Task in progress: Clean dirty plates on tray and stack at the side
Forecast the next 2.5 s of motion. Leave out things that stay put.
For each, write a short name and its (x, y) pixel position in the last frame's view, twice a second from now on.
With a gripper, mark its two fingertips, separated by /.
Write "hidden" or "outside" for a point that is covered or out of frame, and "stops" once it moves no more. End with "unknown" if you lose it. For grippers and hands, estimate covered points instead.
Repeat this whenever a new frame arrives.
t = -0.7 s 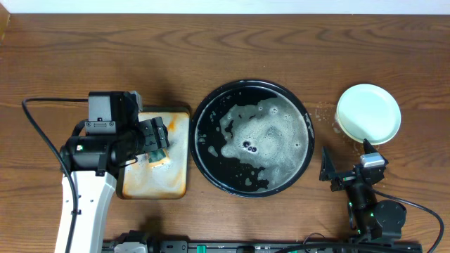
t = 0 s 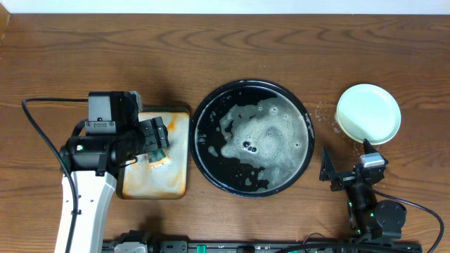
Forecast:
robot's left gripper: (136, 138)/(166, 130) (122, 114)/(154, 108) (121, 142)/(153, 140) (132, 146)/(161, 144) stops

